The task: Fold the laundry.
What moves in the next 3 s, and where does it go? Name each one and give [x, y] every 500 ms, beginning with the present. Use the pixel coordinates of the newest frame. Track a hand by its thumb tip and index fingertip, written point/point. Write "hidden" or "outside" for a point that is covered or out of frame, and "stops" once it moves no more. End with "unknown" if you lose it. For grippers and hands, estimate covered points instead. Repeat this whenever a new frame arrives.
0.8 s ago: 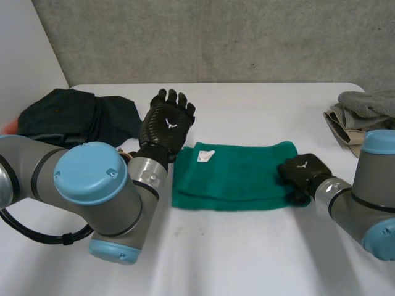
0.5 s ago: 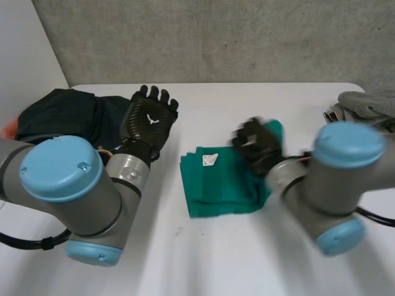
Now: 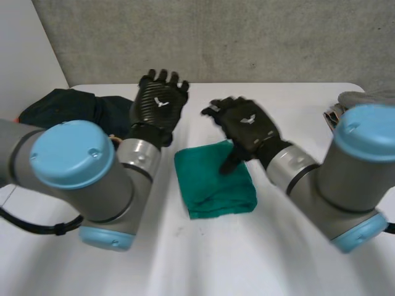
green towel: [215, 181] [215, 181] [215, 181] [212, 176] [235, 156] [307, 126] [379, 95]
left robot hand: [167, 144]/[186, 86] [177, 160]/[196, 102] [191, 170]/[221, 111] [203, 170]/[249, 108] [200, 167]/[245, 104] [194, 162]/[237, 99] [188, 158]/[228, 94]
right robot hand: [223, 171]/[203, 112] [241, 180]/[220, 127] [245, 200]/[222, 149] [231, 205]/[210, 165] [225, 184]/[210, 159] outside outside

